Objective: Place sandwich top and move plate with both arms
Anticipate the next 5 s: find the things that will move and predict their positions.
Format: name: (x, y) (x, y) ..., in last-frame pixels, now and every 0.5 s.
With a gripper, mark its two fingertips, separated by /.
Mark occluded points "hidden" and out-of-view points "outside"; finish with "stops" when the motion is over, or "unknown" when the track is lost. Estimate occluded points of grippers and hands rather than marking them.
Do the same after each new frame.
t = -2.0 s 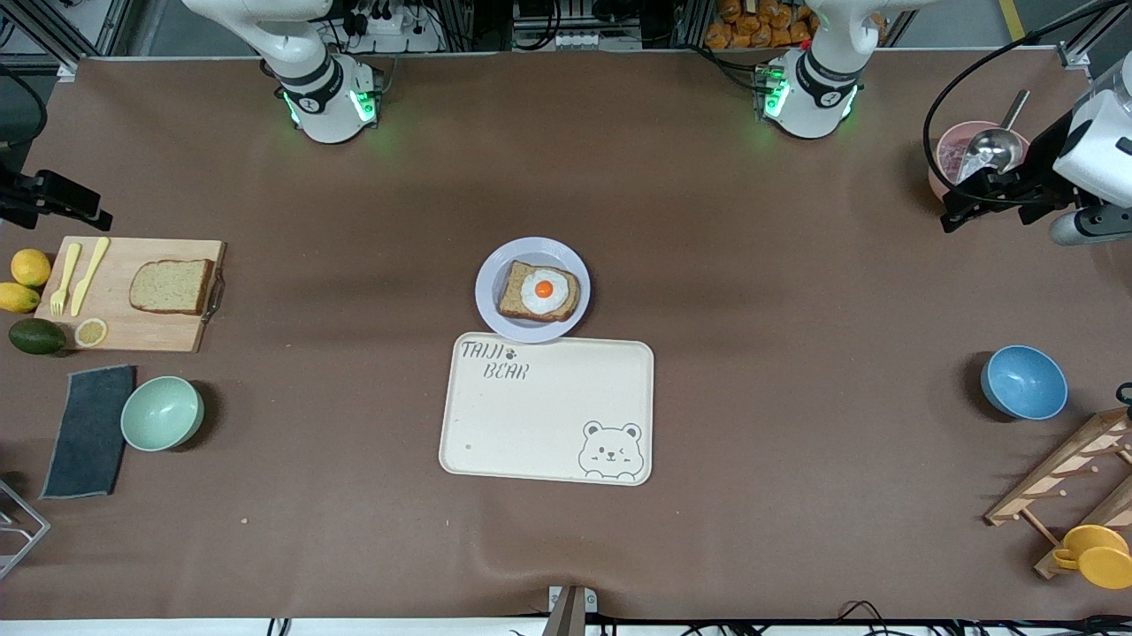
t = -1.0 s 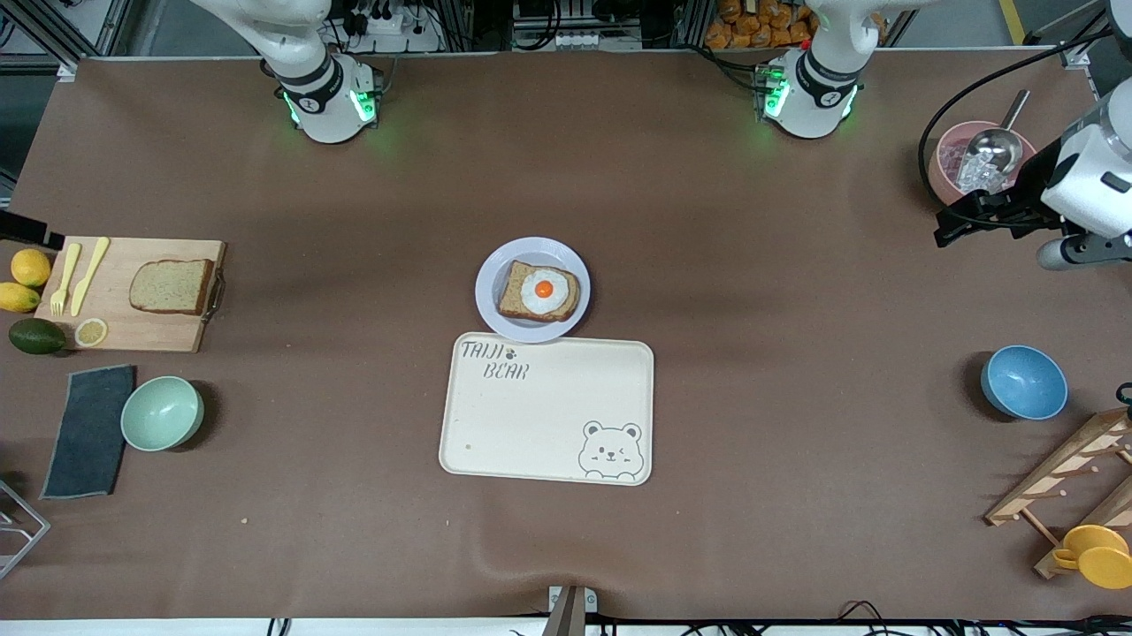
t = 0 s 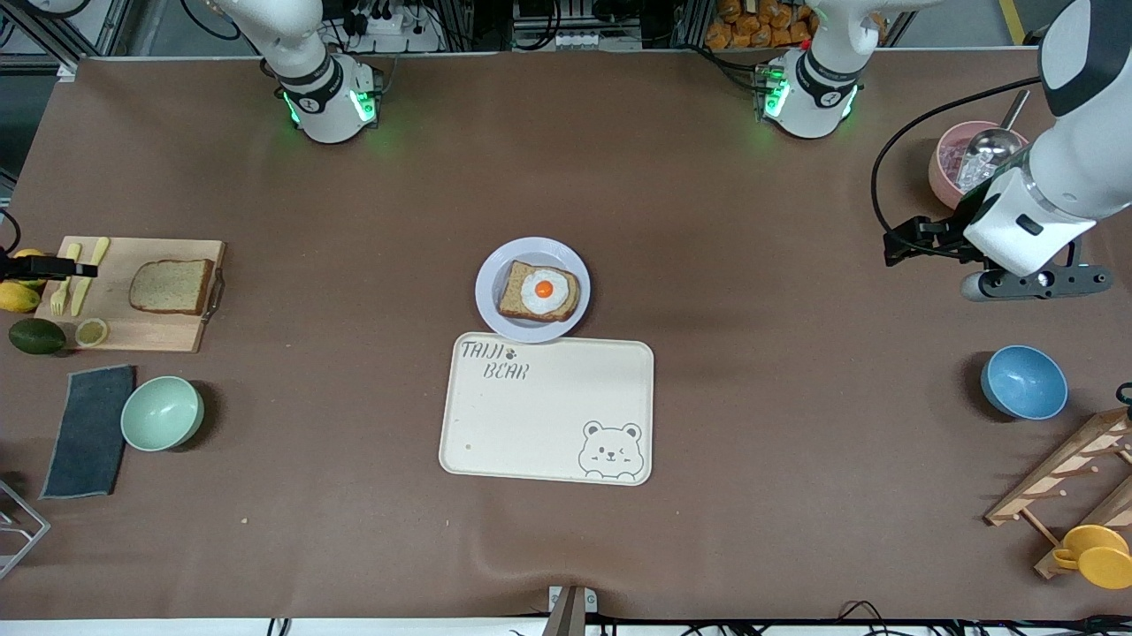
plain bread slice: (172, 286) (172, 286) (172, 286) (172, 286) (172, 286) (172, 286) (172, 286) (161, 294) (144, 298) (231, 291) (350, 282)
robot's left gripper: (889, 260)/(956, 257) (890, 260)/(958, 258) (891, 260)/(958, 258) (891, 260)/(959, 258) (893, 260)/(960, 258) (892, 261)/(958, 259) (880, 262)/(940, 261) (871, 265)/(924, 263) (858, 264)/(909, 263) (846, 272)/(893, 279) (834, 277)/(876, 291)
robot's right gripper: (64, 275)/(93, 271) (87, 274)/(114, 271) (113, 265)/(135, 263) (119, 273)/(139, 270) (124, 280)/(141, 276) (133, 280)/(144, 277) (140, 280)/(142, 279) (126, 287)/(127, 287) (100, 299)/(101, 298) (141, 301)/(142, 299) (278, 306)/(279, 303)

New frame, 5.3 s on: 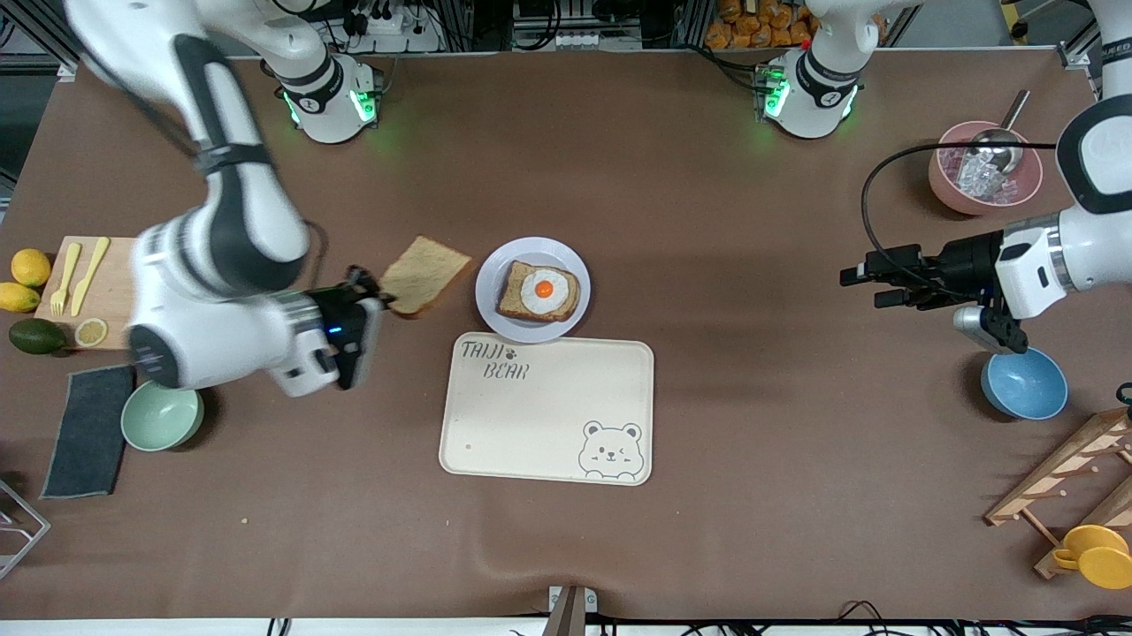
plain bread slice: (424, 276) (477, 298) (494, 316) (510, 310) (522, 298) (535, 286) stops
robot's left gripper: (841, 280)/(874, 300) (799, 300)/(823, 314) (773, 287)/(793, 296) (741, 275)/(758, 283) (718, 281)/(727, 291) (683, 287)/(689, 296) (662, 288)/(671, 296) (644, 289)/(654, 297) (625, 292)/(633, 300) (613, 294)/(621, 302) (596, 291)/(605, 298)
robot's right gripper: (385, 302)/(386, 298) (437, 317)/(439, 314) (459, 329)/(461, 328) (469, 317)/(470, 317) (484, 287)/(486, 286) (504, 275)/(506, 275) (503, 274)/(504, 273) (489, 275)/(509, 272) (448, 285)/(474, 279) (340, 296)/(375, 278) (190, 287)/(246, 262)

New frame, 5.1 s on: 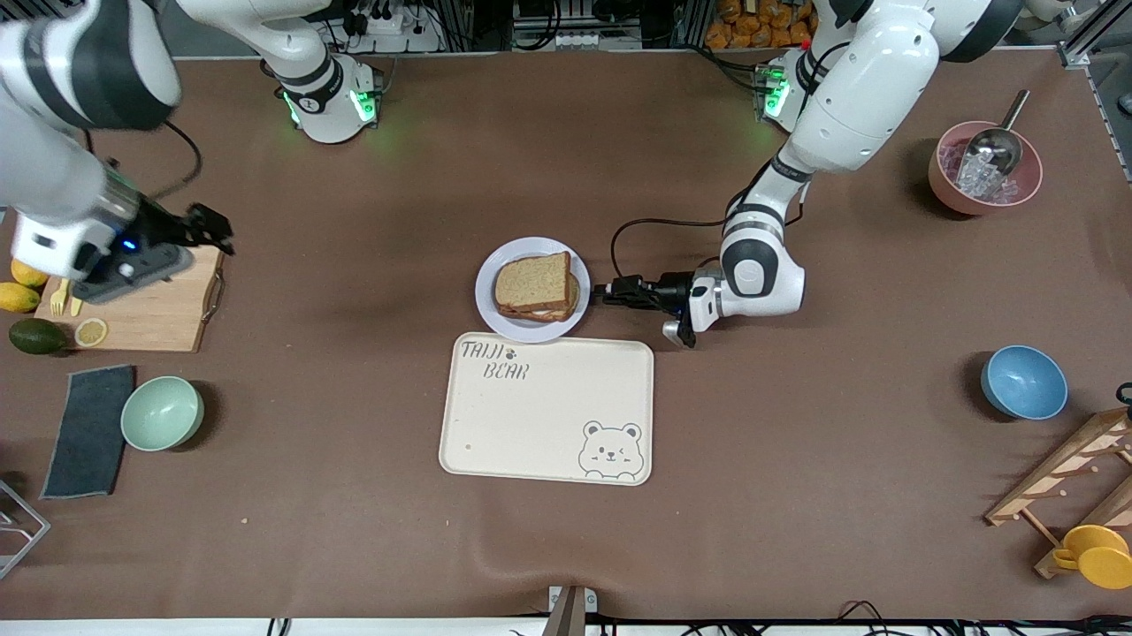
plain bread slice: (532, 283) (532, 283) (532, 283) (532, 283) (534, 291) (533, 292) (534, 295) (524, 288) (515, 281) (506, 287) (511, 315)
round white plate: (532, 290) (532, 290) (532, 290) (532, 290) (531, 290) (531, 290) (534, 294) (527, 289) (518, 282) (509, 290) (511, 320)
bread slice with fried egg: (540, 291) (540, 291) (540, 291) (540, 291) (538, 293) (538, 293) (539, 296) (532, 291) (524, 284) (515, 292) (519, 321)
robot's left gripper: (595, 291)/(603, 298) (588, 295)/(595, 300) (582, 296)/(588, 300) (577, 296)/(582, 300) (579, 298)/(580, 298) (579, 298)/(579, 299) (581, 302)/(582, 303) (572, 294)/(573, 295) (565, 290)/(566, 291) (557, 293)/(557, 294) (564, 324)/(564, 325)
robot's right gripper: (168, 274)/(226, 249) (56, 241)/(126, 230) (120, 247)/(182, 238) (124, 256)/(194, 243) (191, 277)/(258, 258) (165, 253)/(234, 235) (142, 239)/(210, 225) (63, 233)/(132, 228) (45, 235)/(114, 238) (53, 241)/(120, 247) (61, 229)/(128, 234)

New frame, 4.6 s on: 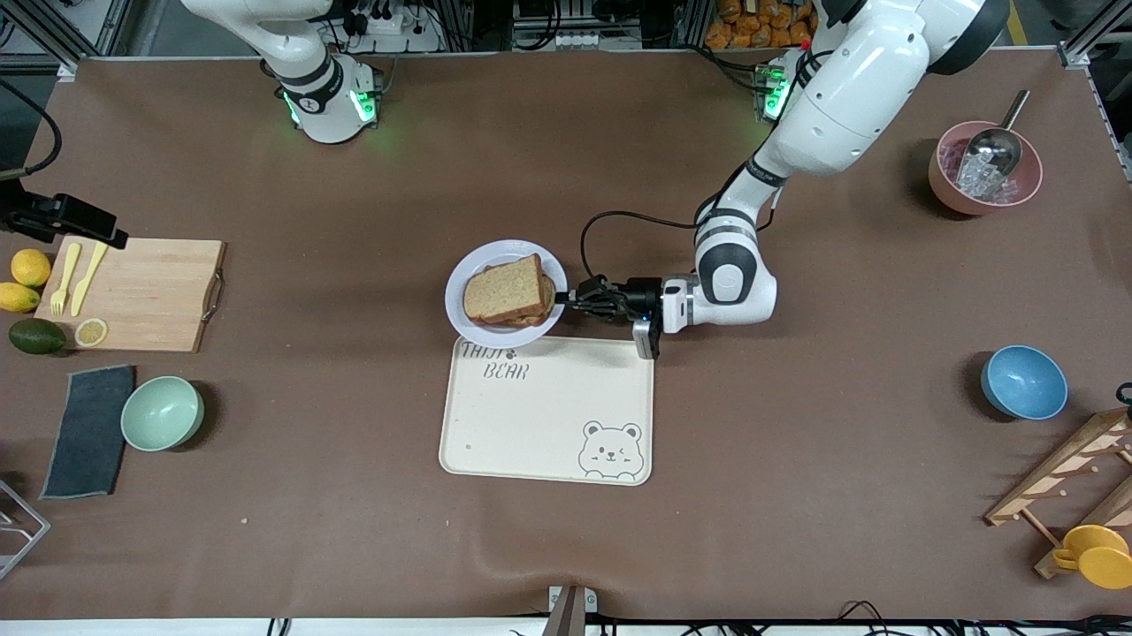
plain bread slice: (504, 290) (514, 325) (545, 364) (570, 398) (580, 404) stops
round white plate: (506, 293) (513, 330) (542, 367) (564, 399) (574, 404) stops
bread slice with fried egg: (513, 295) (521, 330) (549, 367) (571, 399) (582, 406) stops
robot's left gripper: (556, 299)/(557, 300) (568, 330)/(568, 331) (599, 361)/(599, 362) (619, 390)/(620, 390) (627, 395)/(628, 395) (628, 394)/(628, 395) (626, 393)/(627, 394) (630, 394)/(631, 396) (641, 391)/(642, 393) (647, 392)/(648, 394) (684, 399)/(685, 400)

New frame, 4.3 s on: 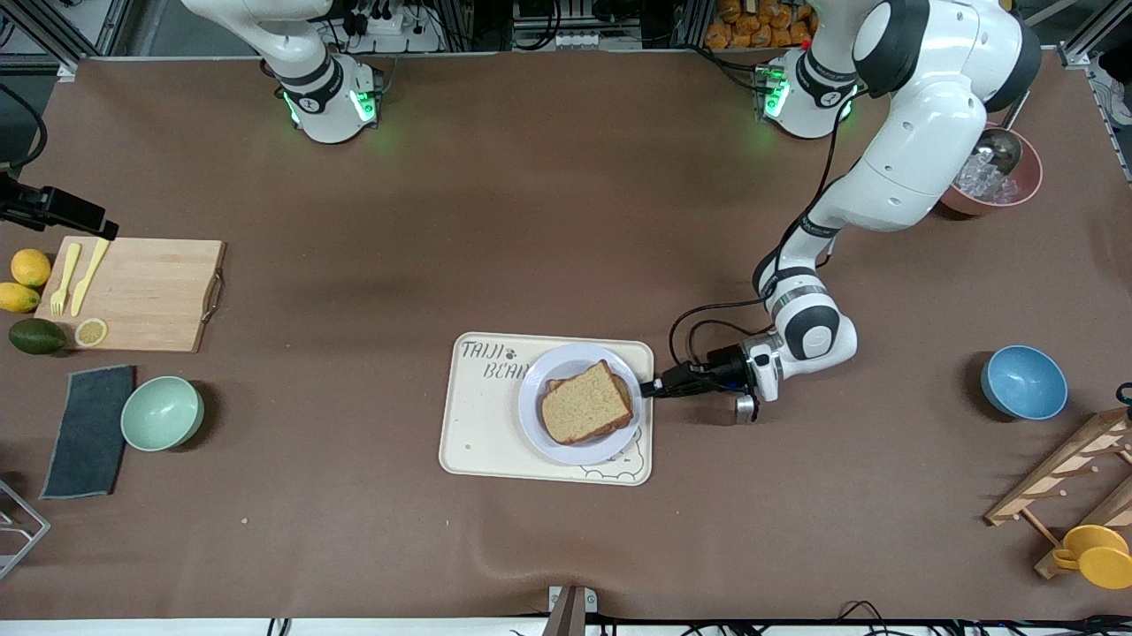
robot's left gripper: (642, 392)/(643, 394) (678, 397)/(679, 398) (691, 407)/(692, 408) (698, 418)/(699, 419) (706, 422)/(707, 422) (713, 421)/(715, 420) (707, 417)/(710, 416) (748, 385)/(753, 385) (826, 338)/(837, 340) (906, 312)/(944, 312) (950, 300)/(1021, 297)

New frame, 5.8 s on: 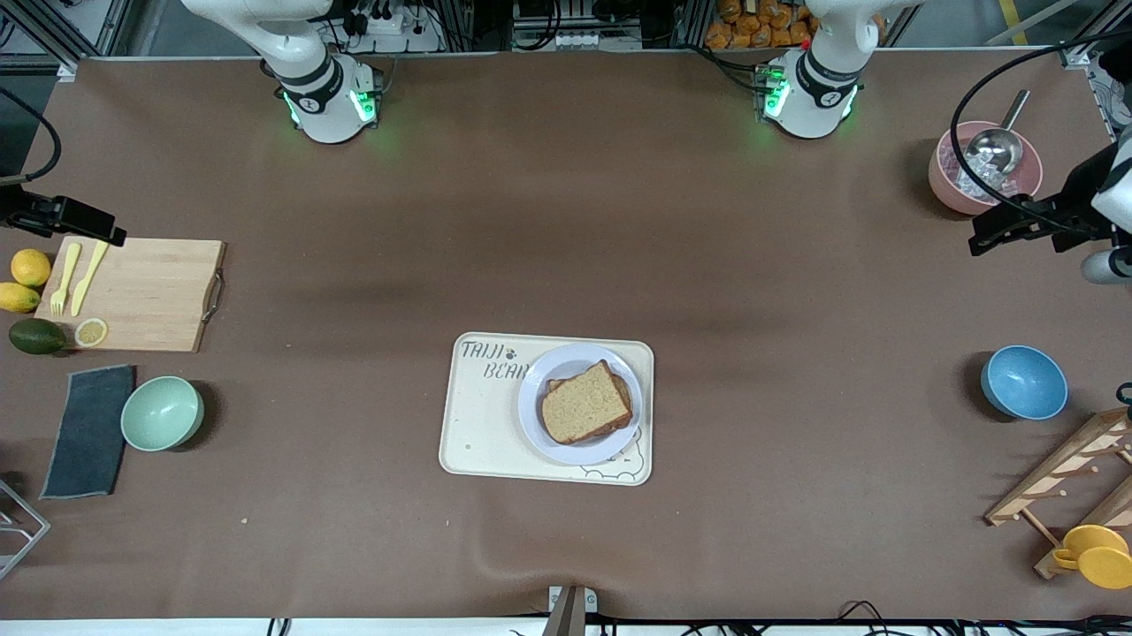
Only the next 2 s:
robot's right gripper: (53, 230)/(120, 238) (23, 225)/(91, 235) (32, 220)/(99, 229) (63, 215)/(131, 221) (61, 216)/(129, 223)

